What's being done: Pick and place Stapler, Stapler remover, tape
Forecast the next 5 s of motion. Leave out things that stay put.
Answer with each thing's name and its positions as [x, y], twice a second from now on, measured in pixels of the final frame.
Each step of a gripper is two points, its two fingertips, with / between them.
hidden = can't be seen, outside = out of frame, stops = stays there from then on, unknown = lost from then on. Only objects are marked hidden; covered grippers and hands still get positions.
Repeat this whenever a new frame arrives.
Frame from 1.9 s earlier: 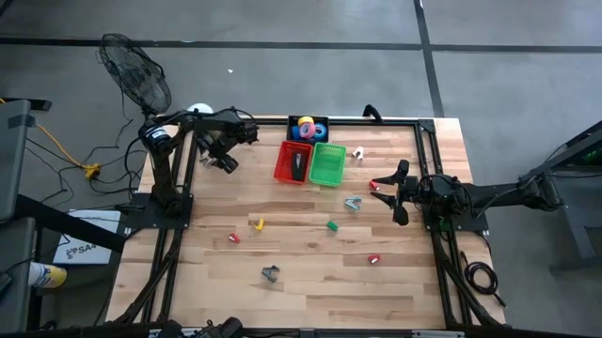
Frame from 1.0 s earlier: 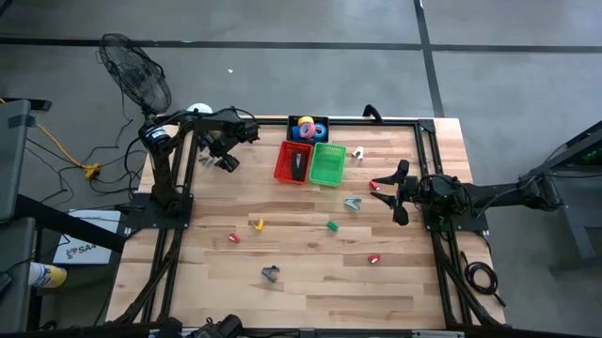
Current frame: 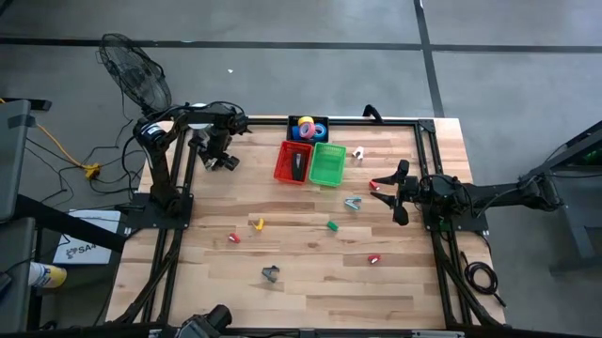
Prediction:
silver staple remover: [212, 162] [229, 169] [256, 163] hidden hidden [321, 172] stops
robot's left gripper: [208, 167]/[214, 170] [225, 175]/[229, 179] [260, 154]/[264, 158] [311, 146]/[314, 151] [320, 155]/[323, 159] [320, 160]/[325, 165] [320, 162]/[326, 170] [320, 165]/[325, 173] [322, 160]/[329, 173] [299, 162]/[305, 176] [276, 176]/[284, 189]

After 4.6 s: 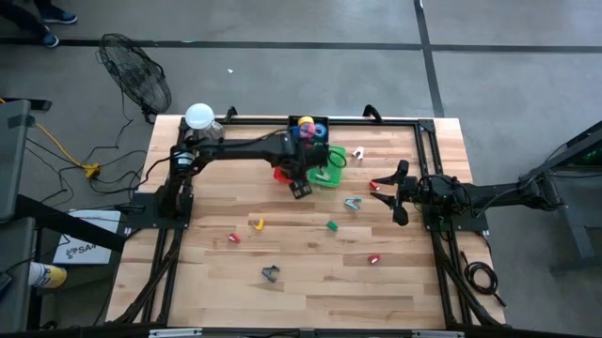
robot's left gripper: [292, 167]/[298, 181] [273, 180]/[281, 192] [256, 200]/[266, 212] [218, 222]/[231, 231] [225, 229]/[224, 244] [227, 229]/[223, 243] [236, 229]/[230, 242] [236, 229]/[229, 242] [235, 233]/[231, 241] [234, 237]/[232, 240] [244, 232]/[244, 237]

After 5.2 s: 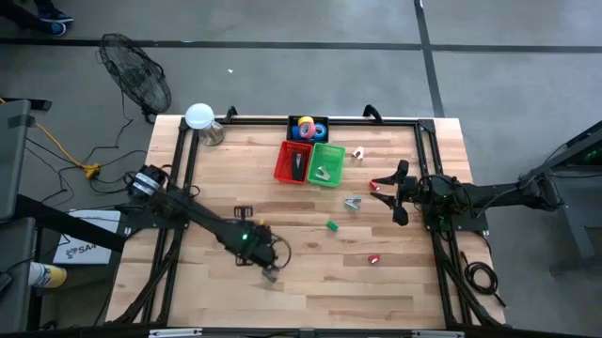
robot's left gripper: [250, 227]/[250, 232] [271, 198]/[273, 202] [286, 160]/[289, 163] [287, 162]/[290, 163] [286, 171]/[289, 172] [285, 170]/[289, 172] [281, 169]/[291, 175] [273, 165]/[283, 172] [257, 196]/[269, 201] [254, 221]/[268, 222] [256, 228]/[268, 228]

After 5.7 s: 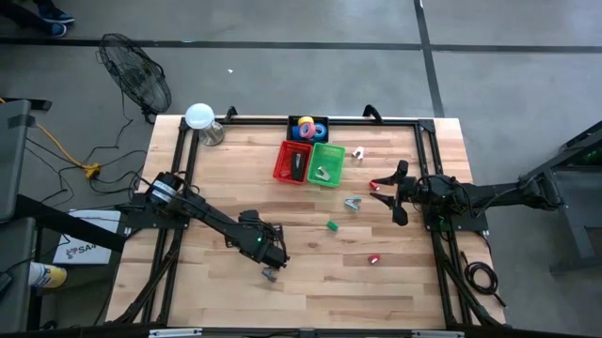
robot's left gripper: [253, 227]/[266, 225] [254, 224]/[267, 221] [255, 221]/[267, 219] [255, 221]/[266, 220] [258, 221]/[263, 220] [259, 219]/[263, 218] [273, 191]/[276, 191] [282, 160]/[286, 161] [283, 158]/[287, 159] [284, 160]/[290, 162] [281, 162]/[293, 165]

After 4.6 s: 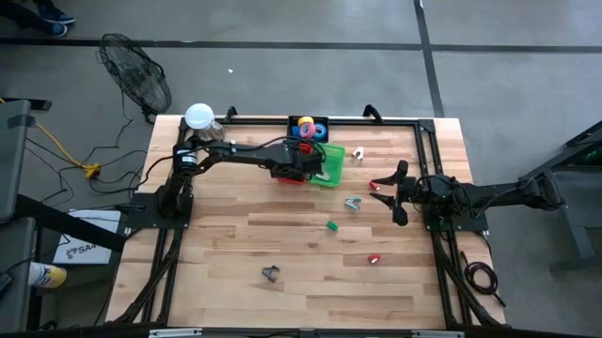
robot's left gripper: [283, 161]/[291, 163] [280, 164]/[292, 168] [278, 202]/[286, 213] [263, 229]/[266, 242] [259, 247]/[261, 260] [259, 259]/[260, 273] [254, 264]/[253, 279] [257, 261]/[255, 275] [257, 258]/[255, 271] [260, 253]/[259, 271] [263, 259]/[261, 276]

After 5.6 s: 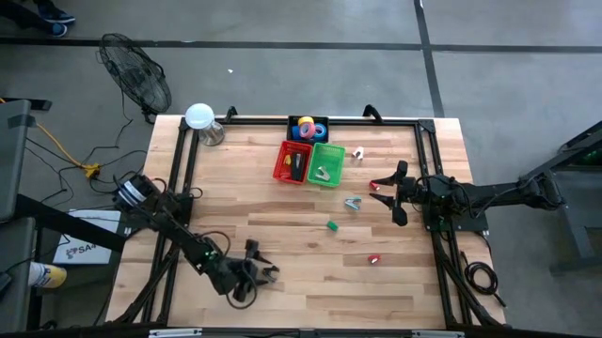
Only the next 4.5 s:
dark grey staple remover: [270, 273] [274, 272] [277, 270] [309, 211] hidden hidden hidden hidden hidden hidden
robot's left gripper: [269, 262]/[265, 279] [272, 264]/[268, 279] [279, 264]/[278, 269] [309, 208]/[309, 212] [320, 159]/[321, 164] [321, 154]/[322, 158] [326, 157]/[327, 161] [326, 154]/[327, 166] [325, 154]/[327, 167] [324, 166]/[325, 180]

